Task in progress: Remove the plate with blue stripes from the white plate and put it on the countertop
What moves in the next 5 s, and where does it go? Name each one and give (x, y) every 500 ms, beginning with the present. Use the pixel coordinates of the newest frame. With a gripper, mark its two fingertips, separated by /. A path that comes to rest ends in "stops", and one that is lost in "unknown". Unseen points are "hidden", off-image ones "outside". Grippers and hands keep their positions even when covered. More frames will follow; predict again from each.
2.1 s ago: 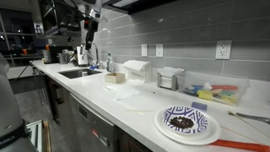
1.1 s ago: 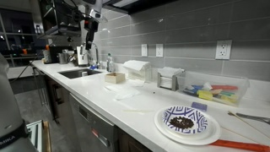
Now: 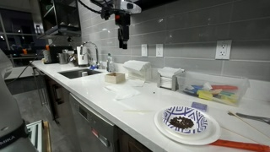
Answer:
gripper: (127, 50)/(123, 50) (145, 66)/(139, 63) (162, 85)/(153, 80) (169, 101)/(159, 95) (174, 106)/(164, 100) (175, 107)/(165, 101) (174, 107)/(164, 101) (178, 111)/(170, 106) (179, 114)/(175, 111) (178, 117)/(174, 114) (177, 118)/(174, 115)

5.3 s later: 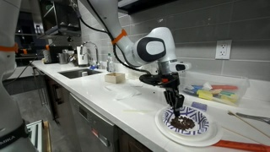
blue striped paper plate with beans: (186, 121) (187, 121) (189, 122) (185, 114) (177, 102) (167, 93) (167, 91) (166, 90) (166, 91) (168, 92) (169, 92)
gripper: (178, 115)/(176, 114) (179, 115)/(176, 114) (179, 115)/(178, 114) (180, 109)/(179, 109) (168, 97)/(167, 97) (157, 91)/(156, 91) (157, 90)/(156, 91) (156, 89)/(155, 89) (157, 92)/(156, 92) (159, 93)/(158, 93) (159, 88)/(153, 91)

